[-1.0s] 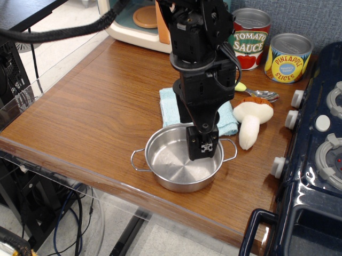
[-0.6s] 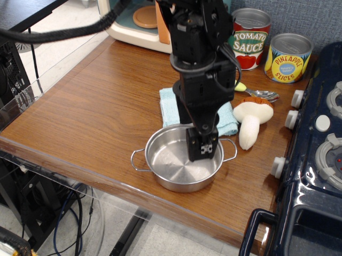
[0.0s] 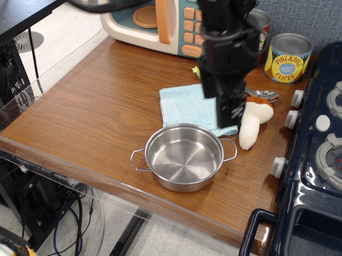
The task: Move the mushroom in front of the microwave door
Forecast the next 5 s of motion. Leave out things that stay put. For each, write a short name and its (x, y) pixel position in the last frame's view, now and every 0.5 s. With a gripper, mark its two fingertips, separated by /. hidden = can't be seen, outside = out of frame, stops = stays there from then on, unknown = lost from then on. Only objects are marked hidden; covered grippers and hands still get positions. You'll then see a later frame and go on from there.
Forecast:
white plush mushroom with brown cap: (253, 121) (253, 120) (253, 120) (251, 113) (232, 91) (151, 61) (122, 54) (119, 64) stops
black robot gripper: (228, 126)/(210, 97) (252, 112)/(234, 87) (255, 117)/(242, 97) (249, 109)/(242, 98) (230, 84)/(223, 75) (151, 54)/(143, 45) (121, 49)/(113, 41) (119, 61)/(109, 52) (123, 64)/(105, 50) (123, 52)/(100, 35) (123, 33)/(98, 14)

